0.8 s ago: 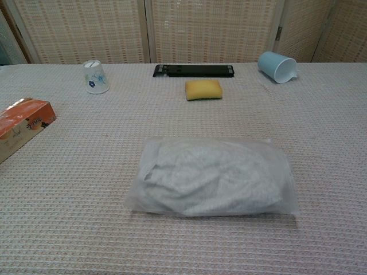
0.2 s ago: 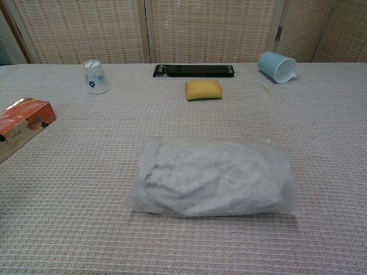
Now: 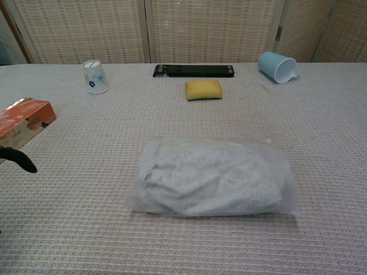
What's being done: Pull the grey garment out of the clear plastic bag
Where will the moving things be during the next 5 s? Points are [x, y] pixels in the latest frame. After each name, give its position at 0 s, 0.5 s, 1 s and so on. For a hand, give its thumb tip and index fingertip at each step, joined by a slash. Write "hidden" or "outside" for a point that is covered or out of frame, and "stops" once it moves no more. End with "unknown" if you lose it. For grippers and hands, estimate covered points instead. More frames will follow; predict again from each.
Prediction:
clear plastic bag: [213, 177] [213, 177] [213, 177] [213, 177] [217, 177] [219, 177] [219, 176] [219, 175] [219, 174] [218, 172] [184, 159]
grey garment: [213, 178] [213, 178] [213, 178] [213, 178] [216, 178] [218, 178] [219, 177] [219, 176] [218, 175] [218, 172] [259, 167]
left hand: [1, 232]/[36, 171] [91, 221]/[104, 191] [115, 215]/[128, 184] [128, 213]/[140, 183] [136, 208]/[142, 192] [141, 205]/[143, 198] [142, 203]/[143, 196] [141, 199]/[142, 192] [140, 196]/[141, 189] [137, 188]/[138, 181] [96, 161]/[97, 155]
right hand: outside outside outside outside outside outside [348, 149]/[337, 122] [308, 173]/[294, 149] [286, 177]/[275, 152] [282, 174]/[278, 161] [335, 139]/[334, 130]

